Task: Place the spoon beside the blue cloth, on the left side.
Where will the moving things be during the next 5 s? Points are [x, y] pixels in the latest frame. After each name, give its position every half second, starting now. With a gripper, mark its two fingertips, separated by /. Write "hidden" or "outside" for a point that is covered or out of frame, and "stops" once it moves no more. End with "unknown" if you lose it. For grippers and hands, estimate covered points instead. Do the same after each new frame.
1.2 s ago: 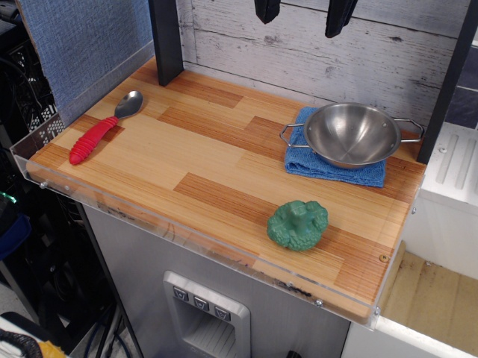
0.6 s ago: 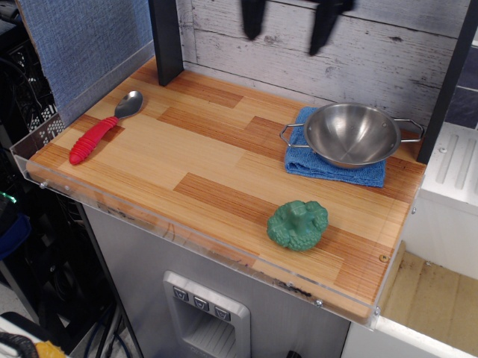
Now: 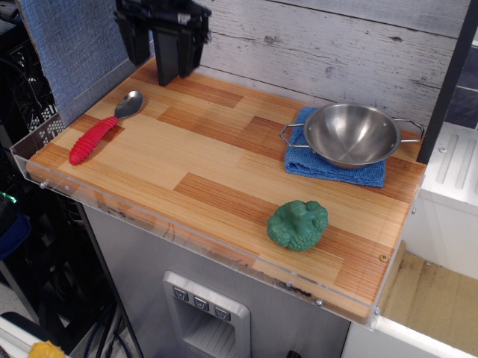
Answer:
red-handled metal spoon: [105, 126] [105, 126] [105, 126] [105, 126] [105, 126] [106, 126] [108, 119] [142, 74] [190, 46] [221, 71] [253, 97]
black robot gripper: [139, 64]/[184, 77] [122, 93]/[162, 104] [81, 120]/[120, 130] [56, 132]/[94, 141] [55, 141]/[93, 150] [70, 148]/[103, 157] [77, 139]/[97, 147] [114, 94]/[137, 101] [165, 66]/[189, 73] [196, 92]/[220, 101] [227, 119]/[250, 128]

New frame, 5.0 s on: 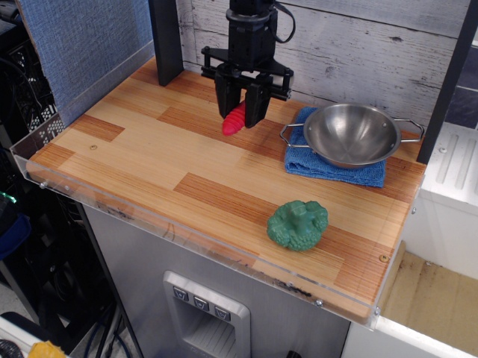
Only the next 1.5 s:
red-handled metal spoon: [253, 97] [260, 127] [264, 133] [264, 133]
black robot gripper: [227, 119]/[250, 128] [230, 145]/[255, 154] [218, 135]/[261, 149] [193, 48]/[246, 66]

